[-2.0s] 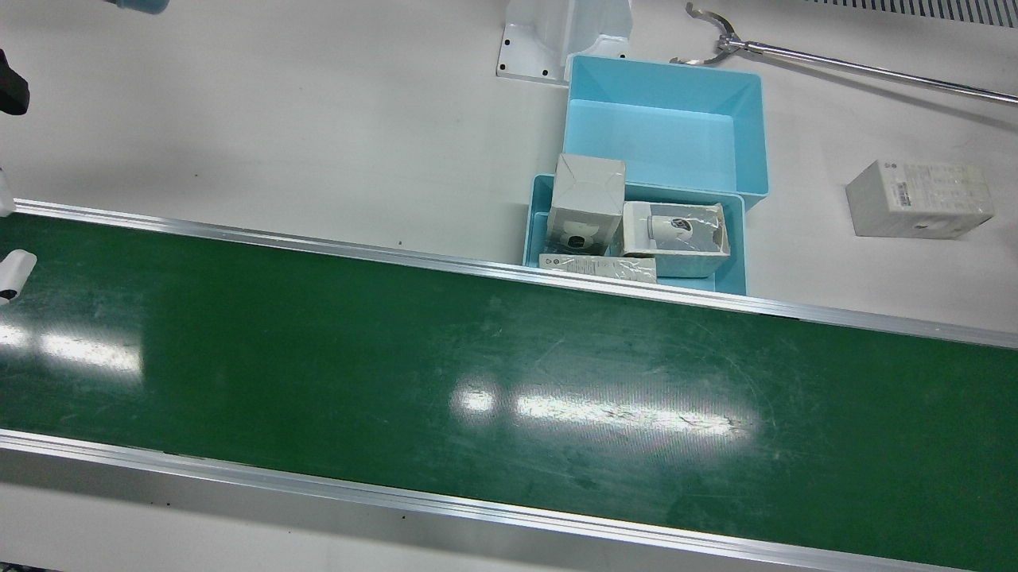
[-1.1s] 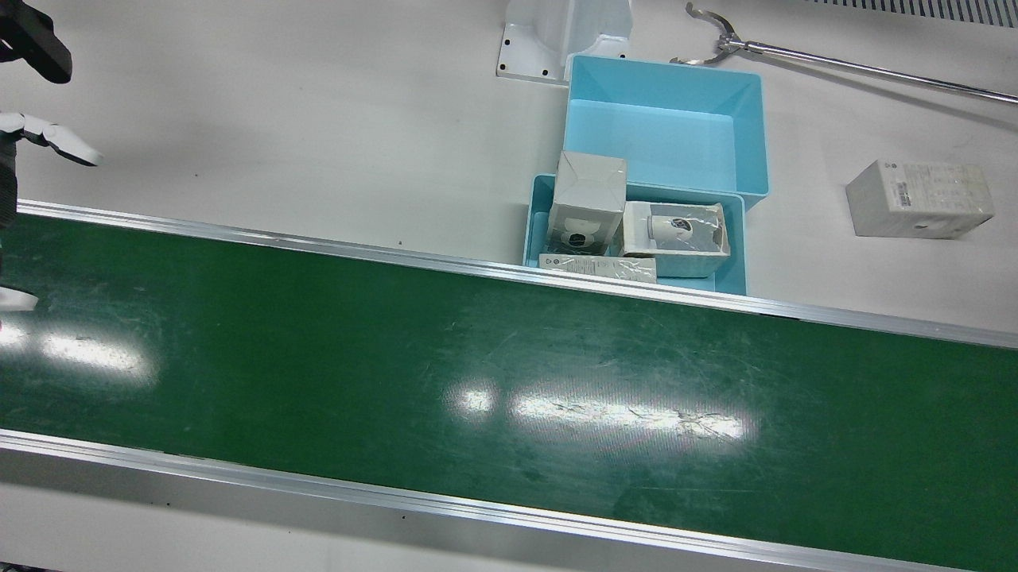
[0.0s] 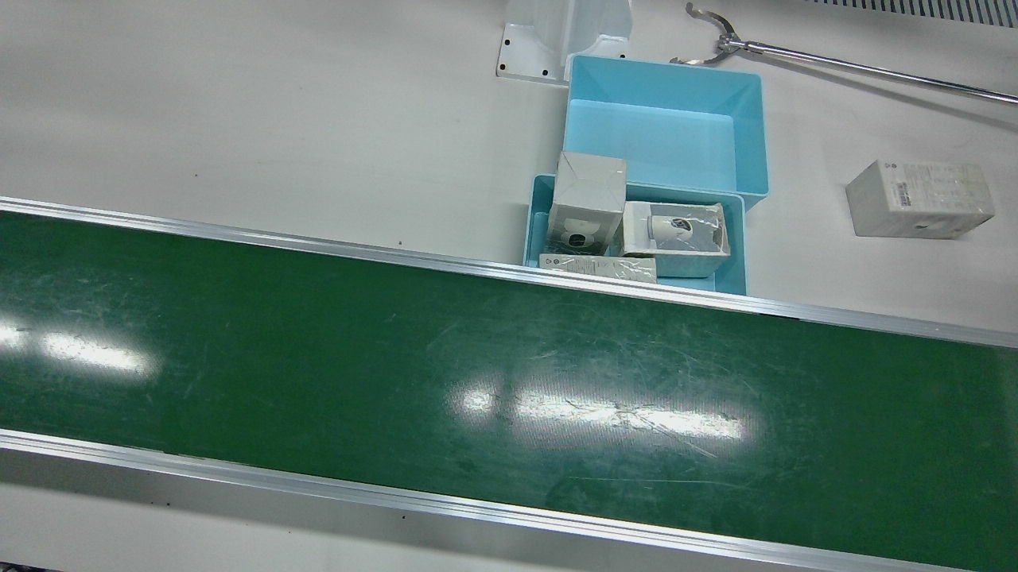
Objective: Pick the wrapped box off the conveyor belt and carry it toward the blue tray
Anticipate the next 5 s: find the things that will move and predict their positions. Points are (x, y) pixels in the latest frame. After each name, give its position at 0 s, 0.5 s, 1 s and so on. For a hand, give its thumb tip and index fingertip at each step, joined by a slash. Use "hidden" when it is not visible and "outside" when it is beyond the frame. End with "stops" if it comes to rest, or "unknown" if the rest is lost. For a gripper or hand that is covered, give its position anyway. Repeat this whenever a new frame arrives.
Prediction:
large plastic-wrapped white box: hidden hidden hidden hidden hidden hidden hidden (1005, 418) (993, 412) (980, 406) (966, 400)
white and black robot hand: outside outside outside (174, 204)/(143, 315) (185, 197)/(139, 328) (193, 197)/(139, 334) (198, 202)/(144, 334) (203, 207)/(149, 334) (202, 211)/(148, 334) stops

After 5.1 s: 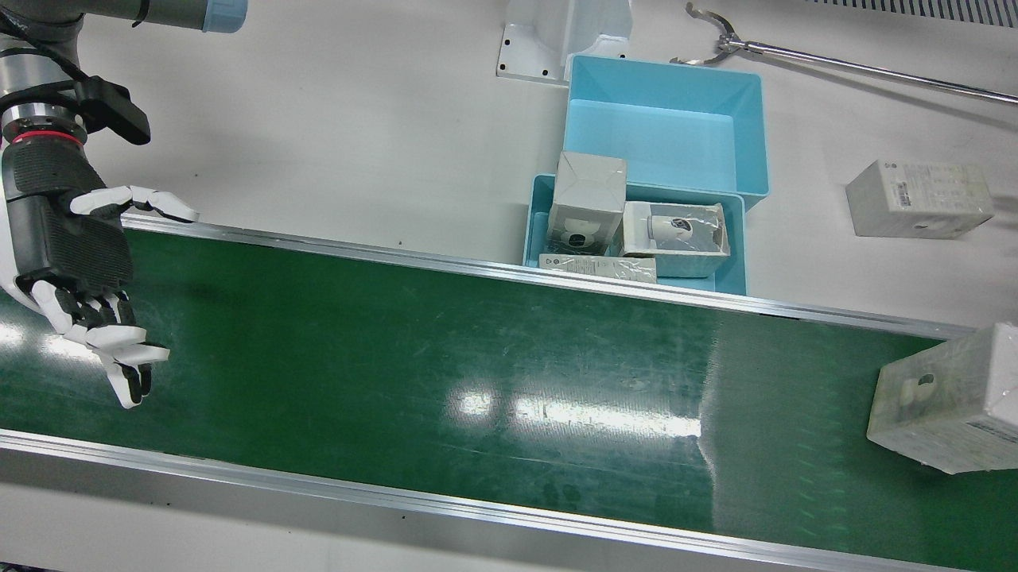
large plastic-wrapped white box: (964, 399) (940, 395) (916, 391) (891, 386) (857, 382) (824, 377) (791, 371) (757, 366) (724, 362) (692, 358) (659, 353)
small white carton: (919, 200) (931, 198) (952, 200) (987, 209) (1007, 217) hidden hidden hidden hidden hidden hidden
white and black robot hand: (197, 218)/(145, 334) (202, 216)/(149, 340) (203, 214)/(150, 340) (198, 213)/(146, 333) (202, 229)/(152, 347) (231, 204)/(177, 347) (247, 201)/(194, 343) (256, 209)/(208, 338) (284, 211)/(242, 342) (333, 208)/(300, 357) (373, 212)/(347, 367)

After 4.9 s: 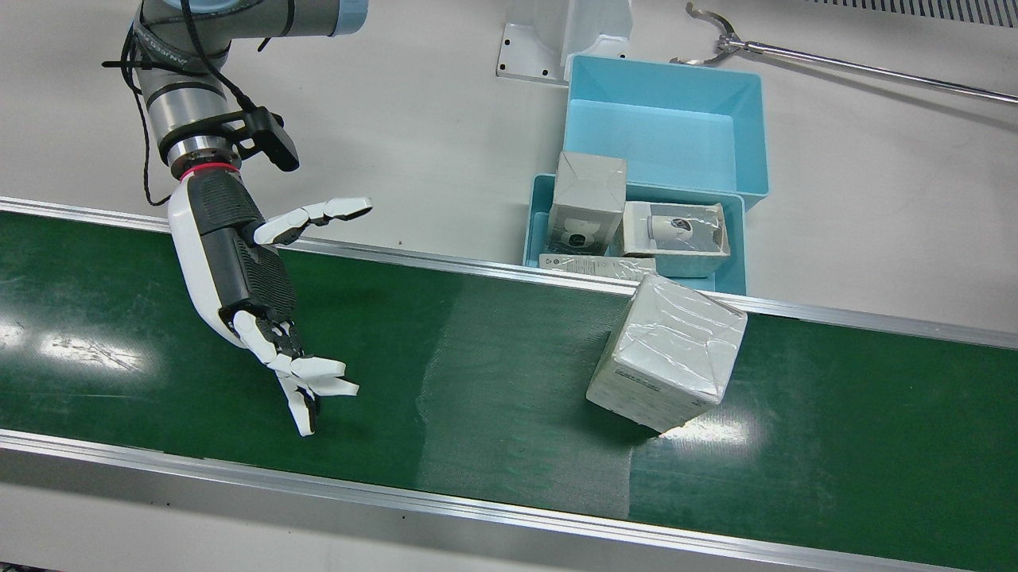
large plastic-wrapped white box: (666, 354) (634, 349) (601, 345) (566, 341) (531, 336) (496, 332) (462, 325) (439, 322) (415, 305) (389, 250) (508, 160)
small white carton: hidden hidden hidden hidden hidden (990, 206) (988, 188) (991, 179) (993, 172) hidden hidden
white and black robot hand: (371, 205)/(345, 369) (379, 234)/(355, 363) (388, 251)/(365, 360) (396, 247)/(375, 362) (405, 243)/(385, 364) (419, 242)/(400, 364) (443, 248)/(425, 361) (437, 247)/(429, 361) (421, 230)/(420, 341) (376, 170)/(372, 265) (474, 89)/(486, 186)

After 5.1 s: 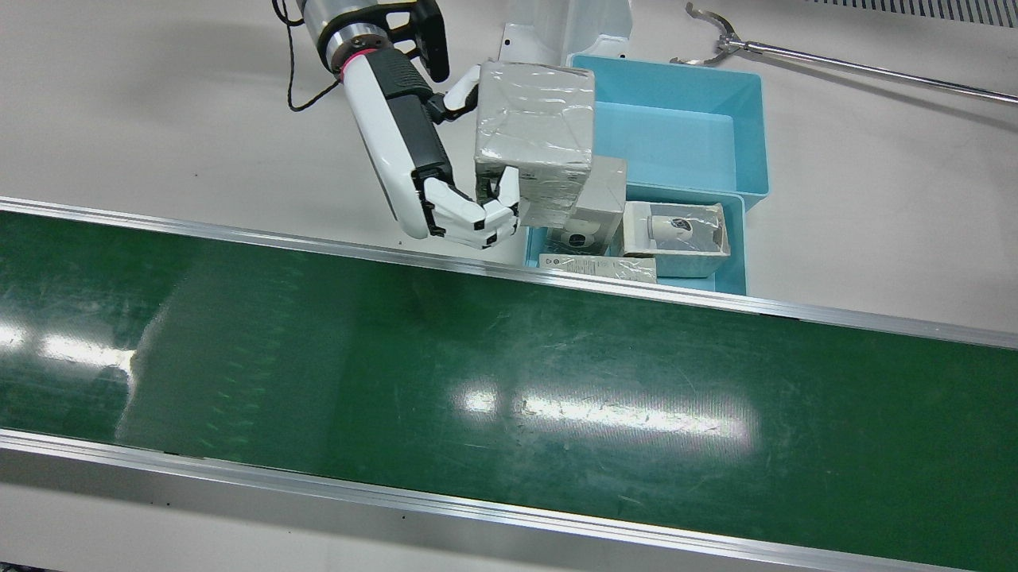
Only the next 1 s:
large plastic-wrapped white box: (534, 143) (600, 181) (655, 213)
white and black robot hand: (496, 73)/(512, 172) (597, 121)/(602, 217) (681, 161)/(676, 254)

